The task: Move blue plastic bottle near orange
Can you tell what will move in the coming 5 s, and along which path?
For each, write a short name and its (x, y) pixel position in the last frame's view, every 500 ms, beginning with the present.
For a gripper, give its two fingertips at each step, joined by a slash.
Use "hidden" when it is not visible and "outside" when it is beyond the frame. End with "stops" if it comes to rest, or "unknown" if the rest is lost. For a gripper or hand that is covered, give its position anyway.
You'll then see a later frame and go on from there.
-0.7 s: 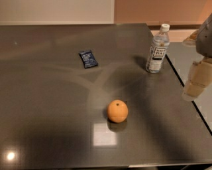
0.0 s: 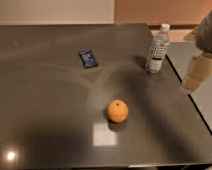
clear plastic tea bottle: (158, 51) (158, 51) (158, 51) (158, 51) (158, 51) (158, 51) (158, 51) (158, 51) (157, 54) (155, 61) (153, 70)
robot gripper: (185, 90)/(185, 39) (179, 77)/(185, 32) (173, 65)/(184, 25) (169, 60)/(182, 26) (163, 57)/(175, 29) (156, 56)/(167, 33) (154, 54)/(162, 36) (153, 51)/(159, 39) (152, 54)/(157, 43) (151, 62)/(156, 49) (149, 72)/(155, 58)

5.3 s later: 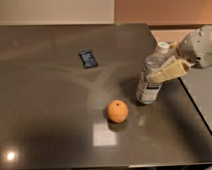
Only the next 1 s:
clear plastic tea bottle: (152, 76) (149, 80) (146, 82)
robot gripper: (148, 79)/(153, 63) (146, 85)/(151, 68) (141, 87)/(147, 71)

